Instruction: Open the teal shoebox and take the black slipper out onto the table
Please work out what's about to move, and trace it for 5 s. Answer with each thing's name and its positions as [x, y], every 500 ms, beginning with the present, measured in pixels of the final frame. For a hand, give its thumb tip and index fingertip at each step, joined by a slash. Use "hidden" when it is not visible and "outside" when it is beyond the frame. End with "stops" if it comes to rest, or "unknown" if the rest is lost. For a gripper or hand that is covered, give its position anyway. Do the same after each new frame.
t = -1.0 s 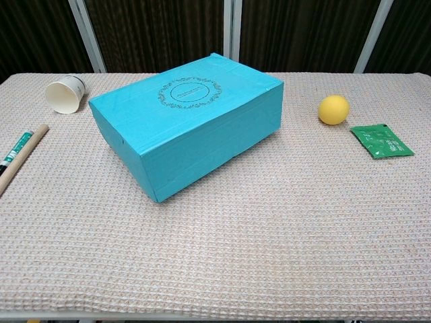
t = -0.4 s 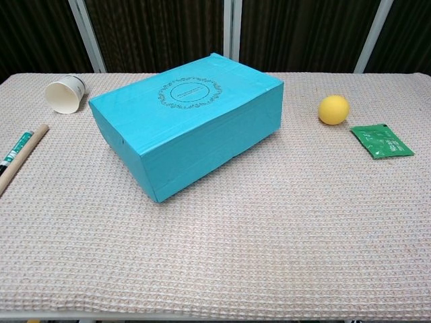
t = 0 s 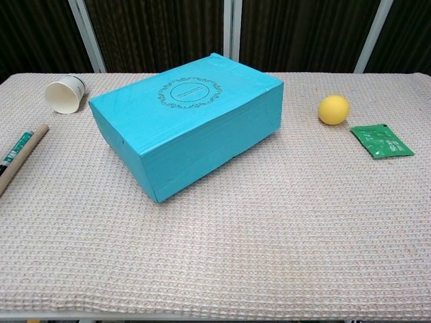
teal shoebox: [187, 123] [188, 123] [191, 124] [191, 124] [195, 122] [196, 120] [194, 110] [187, 95] [181, 96] [182, 109] [182, 111]
five-fingered robot hand: outside [74, 158]/[105, 90] [113, 155]/[143, 84] [123, 157]/[152, 89] [131, 151]/[156, 94] [129, 140]/[147, 92] [119, 119]/[127, 82] [102, 96]/[107, 69] [87, 84]/[91, 57] [60, 61]/[65, 36] [93, 61]/[104, 28]

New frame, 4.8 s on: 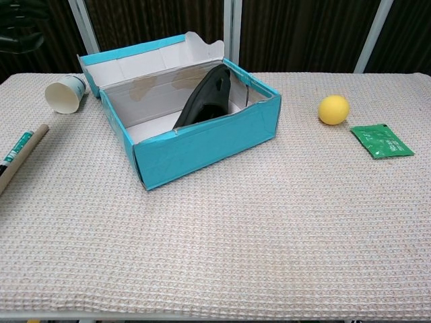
black slipper: [199, 110] [199, 110] [199, 110] [199, 110] [196, 110] [185, 109] [184, 109] [181, 111] [173, 92] [184, 48] [222, 126]
five-fingered robot hand: [42, 38]/[48, 13] [151, 87]/[168, 44] [217, 94]/[226, 50] [210, 108]/[223, 58] [201, 120]/[220, 67] [186, 126]/[208, 77] [184, 116]/[204, 80] [183, 107]/[204, 81] [175, 74]/[194, 52] [178, 18]/[207, 9] [222, 87]/[262, 74]

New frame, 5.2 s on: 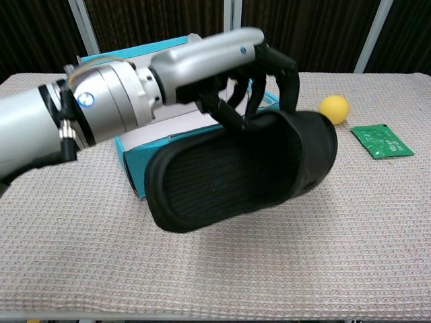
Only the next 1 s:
black slipper: [240, 170] [239, 215] [238, 216]
five-fingered robot hand: [243, 128]/[288, 112] [253, 176]/[294, 106] [182, 95]/[212, 14]

